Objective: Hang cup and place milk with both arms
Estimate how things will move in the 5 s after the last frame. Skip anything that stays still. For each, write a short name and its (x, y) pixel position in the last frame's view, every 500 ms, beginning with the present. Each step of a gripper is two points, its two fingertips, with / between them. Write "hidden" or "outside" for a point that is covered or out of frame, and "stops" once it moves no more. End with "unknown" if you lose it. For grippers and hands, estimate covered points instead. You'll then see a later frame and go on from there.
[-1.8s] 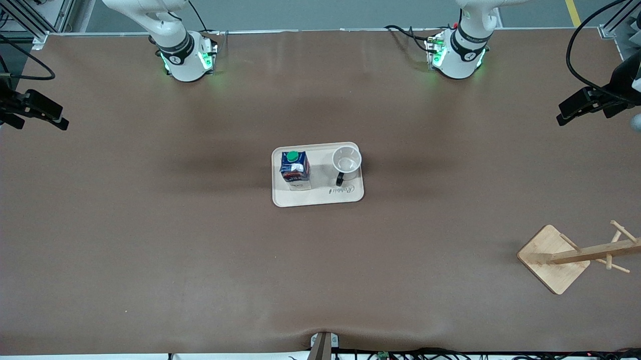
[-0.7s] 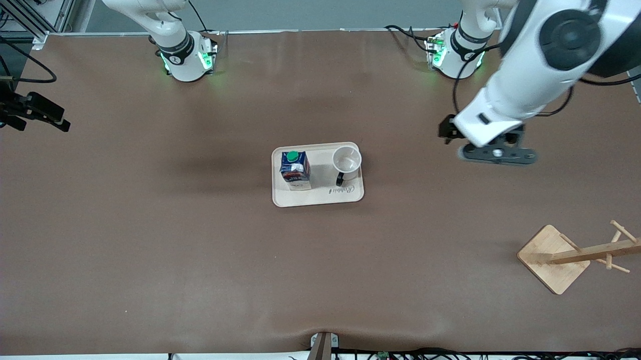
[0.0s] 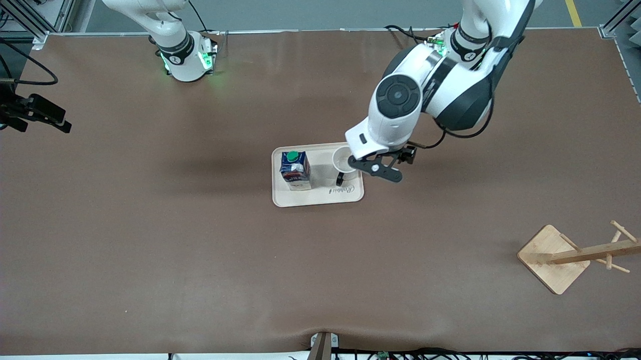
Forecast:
white smiley mug: (347, 163) hidden hidden hidden (393, 189) (452, 194) (533, 199) (566, 205) (571, 209) (575, 217) (579, 219)
blue and white milk carton: (295, 170) (295, 170) (295, 170) (295, 170) (295, 170) (295, 170) (295, 170) (295, 170) (295, 170) (294, 169) (269, 167)
robot's left gripper: (368, 147)/(399, 158) (345, 159)/(372, 170) (348, 165)/(365, 172) (353, 170)/(355, 171) (377, 184)/(379, 184) (468, 191)/(471, 191) (553, 192)/(556, 191) (584, 196)/(587, 195) (583, 198)/(585, 197) (600, 215)/(603, 214) (595, 215)/(598, 214)
robot's right gripper: (28, 129)/(69, 129) (35, 132)/(74, 133) (52, 136)/(88, 136) (58, 141)/(92, 140) (90, 139)/(122, 134) (171, 145)/(201, 145) (235, 166)/(265, 167) (276, 155)/(304, 159) (277, 162)/(305, 166) (285, 167)/(306, 170) (265, 156)/(286, 160)

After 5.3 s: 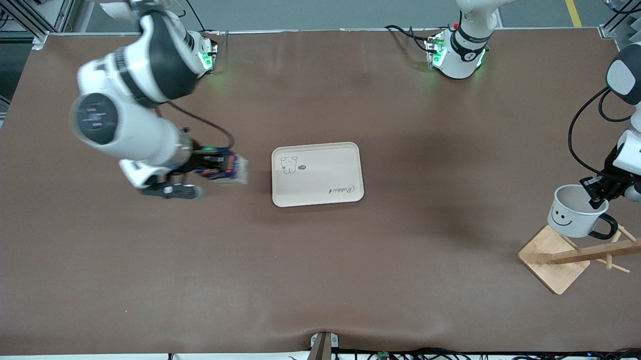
white smiley mug: (578, 211) (575, 206) (576, 205) (578, 205) (577, 204) (576, 204) (575, 203) (575, 201) (583, 207) (593, 213) (599, 219)
blue and white milk carton: (222, 166) (153, 163) (146, 163) stops
robot's left gripper: (595, 206)/(598, 205) (593, 202)/(596, 202) (597, 201)/(600, 201) (598, 201)/(601, 201) (597, 201)/(600, 201) (595, 200)/(598, 200) (595, 200)/(598, 200) (593, 197)/(596, 197) (608, 196)/(611, 196) (619, 199)/(622, 200) (617, 206)/(636, 209)
robot's right gripper: (203, 166)/(225, 167) (132, 166)/(151, 167) (117, 159)/(133, 161) (117, 162)/(133, 165) (116, 164)/(133, 167) (113, 162)/(137, 165) (113, 161)/(137, 165) (102, 171)/(127, 174) (72, 176)/(102, 178) (18, 154)/(56, 155) (11, 121)/(50, 121)

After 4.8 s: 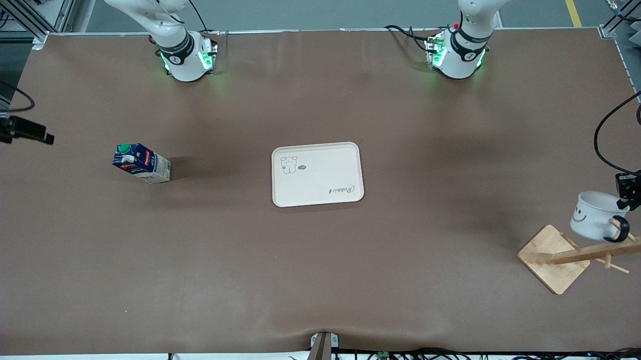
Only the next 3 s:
white smiley mug: (599, 217) (600, 222) (601, 226) stops
robot's left gripper: (622, 206)/(630, 207) (591, 198)/(627, 202) (552, 164)/(589, 159) (575, 150)/(617, 148) (567, 129)/(613, 129) (544, 115)/(590, 117) (551, 105)/(596, 104)
robot's right gripper: (14, 139)/(52, 140) (19, 111)/(59, 110) (28, 118)/(68, 116) (25, 116)/(65, 115) stops

